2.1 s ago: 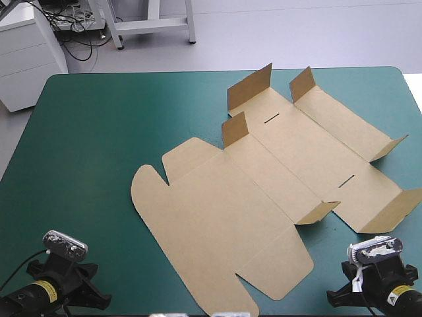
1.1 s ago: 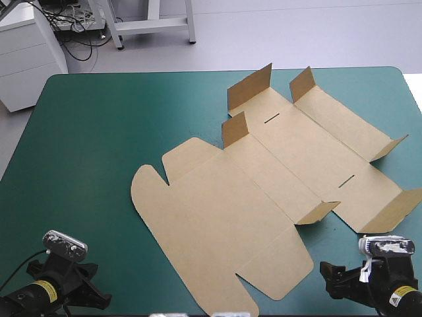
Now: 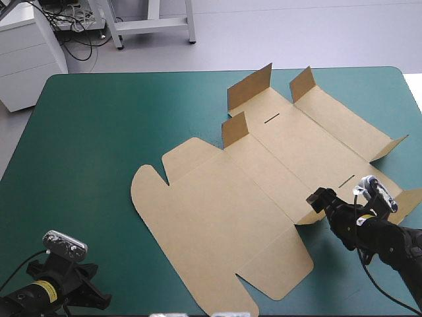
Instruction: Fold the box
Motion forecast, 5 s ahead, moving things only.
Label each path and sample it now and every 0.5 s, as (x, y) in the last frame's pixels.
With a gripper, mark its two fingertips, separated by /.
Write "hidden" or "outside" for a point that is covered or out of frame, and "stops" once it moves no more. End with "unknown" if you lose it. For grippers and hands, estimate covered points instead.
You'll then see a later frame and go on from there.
brown cardboard box: (268, 192) (268, 191) (265, 190) (262, 190) (265, 180) (260, 174) (245, 186) (232, 197) (233, 201) stops
left gripper: (97, 266)/(110, 298) (97, 266)/(110, 298) (97, 266)/(110, 298) (95, 261)/(108, 294) (82, 245)/(96, 284) (72, 236)/(86, 279) stops
right gripper: (313, 207)/(308, 199) (312, 208)/(312, 190) (312, 199)/(308, 185) (308, 173)/(302, 169) (303, 140)/(298, 142) (286, 123)/(282, 128) (257, 125)/(254, 130) (230, 127)/(229, 131) (234, 120)/(228, 130) (265, 103)/(256, 131) (310, 98)/(294, 115)

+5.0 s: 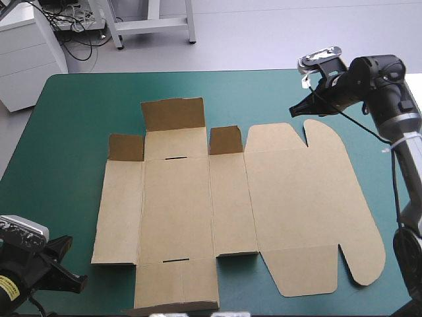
left gripper: (71, 238)/(86, 279) (71, 238)/(86, 279) (71, 238)/(86, 279) (72, 237)/(88, 278) (82, 228)/(97, 263) (106, 191)/(122, 218) (114, 185)/(124, 202) (92, 178)/(96, 188) (72, 171)/(73, 178) (70, 169)/(82, 176) (82, 217)/(102, 206)
right gripper: (306, 95)/(291, 112) (342, 128)/(321, 145) (356, 186)/(337, 215) (361, 231)/(343, 269) (361, 245)/(342, 281) (361, 244)/(342, 280) (361, 244)/(342, 280) (362, 244)/(343, 280) (365, 244)/(345, 279) stops

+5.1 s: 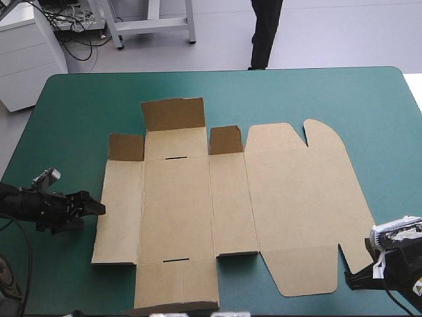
brown cardboard box: (233, 203) (233, 203) (233, 203) (232, 202) (228, 200) (224, 197) (216, 183) (216, 182) (223, 194) (232, 212) (237, 225)
left gripper: (83, 223)/(105, 210) (103, 233)/(125, 222) (115, 233)/(131, 225) (124, 228)/(130, 225) (121, 215)/(125, 216) (117, 202)/(121, 206) (115, 172)/(117, 175) (129, 154)/(132, 157) (152, 147)/(155, 152) (176, 143)/(177, 149) (192, 146)/(192, 152)
right gripper: (366, 240)/(345, 277) (365, 240)/(344, 277) (364, 240)/(344, 277) (364, 240)/(344, 277) (364, 240)/(344, 277) (363, 240)/(344, 277) (363, 240)/(343, 276) (368, 235)/(348, 274) stops

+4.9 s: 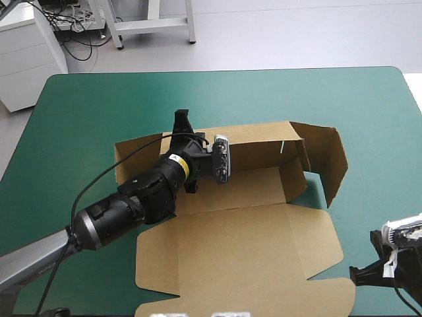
brown cardboard box: (237, 223) (235, 229) (235, 229) (234, 229) (233, 228) (233, 228) (231, 229) (229, 230) stops
left gripper: (190, 143)/(190, 149) (198, 150)/(196, 158) (200, 147)/(198, 156) (199, 147)/(197, 156) stops
right gripper: (371, 233)/(350, 271) (372, 232)/(351, 270) (372, 215)/(353, 251) (350, 163)/(338, 185) (330, 123)/(324, 134) (316, 129)/(314, 136) (311, 138)/(309, 143) (314, 155)/(311, 162) (305, 175)/(302, 182) (296, 185)/(292, 191) (282, 187)/(278, 192)

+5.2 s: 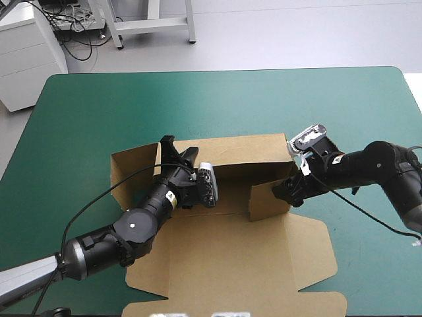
brown cardboard box: (228, 230) (227, 231) (227, 231) (228, 231) (231, 233) (234, 236) (235, 236) (235, 236) (242, 233) (242, 227) (243, 224)
left gripper: (196, 149)/(194, 158) (198, 151)/(196, 159) (198, 151)/(196, 161) (197, 150)/(204, 188) (200, 150)/(215, 201) (203, 149)/(226, 214) (175, 138)/(205, 199) (144, 120)/(154, 158) (100, 144)/(117, 180) (92, 145)/(113, 178) (75, 145)/(102, 171)
right gripper: (277, 187)/(273, 192) (273, 188)/(269, 193) (270, 183)/(276, 199) (282, 174)/(279, 195) (282, 174)/(279, 194) (282, 174)/(278, 192) (282, 174)/(278, 192) (282, 174)/(279, 192) (289, 172)/(285, 185) (294, 171)/(290, 178) (290, 159)/(285, 163)

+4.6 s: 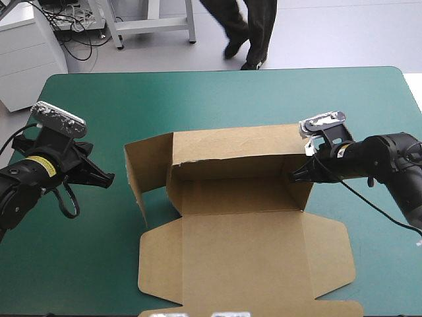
brown cardboard box: (242, 227) (243, 224) (245, 222) (248, 219) (249, 218) (249, 218) (249, 218) (250, 218) (252, 218) (253, 218) (274, 193)
left gripper: (92, 145)/(113, 178) (73, 145)/(101, 171) (66, 145)/(96, 167) (66, 144)/(97, 167) (66, 144)/(97, 166) (66, 144)/(97, 166) (66, 144)/(97, 166) (65, 146)/(96, 168) (65, 149)/(96, 170) stops
right gripper: (294, 170)/(290, 178) (290, 158)/(285, 162) (288, 145)/(283, 148) (287, 132)/(283, 136) (286, 127)/(282, 132) (285, 133)/(280, 139) (285, 140)/(278, 147) (289, 142)/(283, 148) (295, 143)/(291, 147) (296, 141)/(292, 145) (320, 111)/(314, 112)

